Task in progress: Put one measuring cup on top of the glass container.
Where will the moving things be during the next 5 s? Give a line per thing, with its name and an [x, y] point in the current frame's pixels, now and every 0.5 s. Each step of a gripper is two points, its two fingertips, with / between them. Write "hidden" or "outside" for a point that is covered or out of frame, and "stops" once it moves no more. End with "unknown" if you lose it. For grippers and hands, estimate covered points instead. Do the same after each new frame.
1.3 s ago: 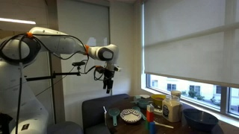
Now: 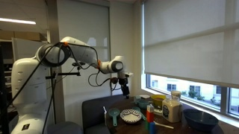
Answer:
gripper: [128, 98]/[125, 96] [130, 98]/[128, 95] [134, 101]/[131, 97] [136, 101]/[133, 98] [136, 102]/[134, 98] [136, 100]/[134, 96] [137, 102]/[133, 98] [136, 104]/[133, 101] [135, 104]/[133, 101] [135, 105]/[132, 102] [135, 104]/[134, 103]

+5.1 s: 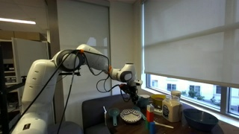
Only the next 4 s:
large teal measuring cup: [142, 102] [143, 92] [147, 87] [160, 87] [167, 86] [167, 90] [169, 92] [170, 94] [171, 95]
gripper: [135, 104]/[134, 103] [136, 94]/[134, 93] [138, 90]/[137, 88] [150, 90]/[149, 88] [155, 88]/[155, 86] [154, 90]/[154, 88] [156, 92]/[156, 90] [157, 93]/[157, 91] [157, 95]/[157, 90]

